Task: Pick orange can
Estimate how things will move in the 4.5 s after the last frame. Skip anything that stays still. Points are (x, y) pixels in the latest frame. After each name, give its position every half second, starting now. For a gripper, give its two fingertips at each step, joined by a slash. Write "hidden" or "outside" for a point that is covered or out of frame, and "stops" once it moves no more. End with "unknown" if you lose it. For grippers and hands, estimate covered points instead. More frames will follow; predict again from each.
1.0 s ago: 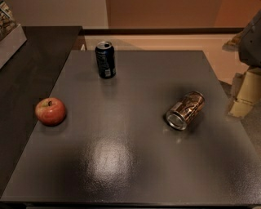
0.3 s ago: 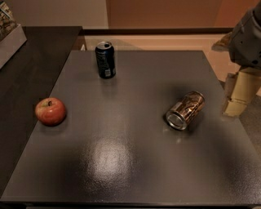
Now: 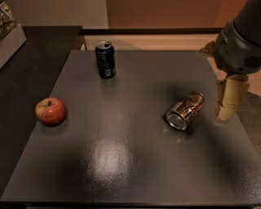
orange can: (186, 111) (186, 111) (186, 111) (186, 111) (186, 111) (185, 110) (183, 108) (183, 102) (186, 88) (185, 73)
robot gripper: (197, 54)/(218, 124) (183, 63)/(214, 126) (173, 72)/(212, 129) (167, 81)/(212, 131) (167, 89)/(210, 134) (169, 95)/(204, 132) (170, 96)/(195, 124) (172, 92)/(189, 114) (175, 78)/(189, 101) (174, 63)/(186, 87)

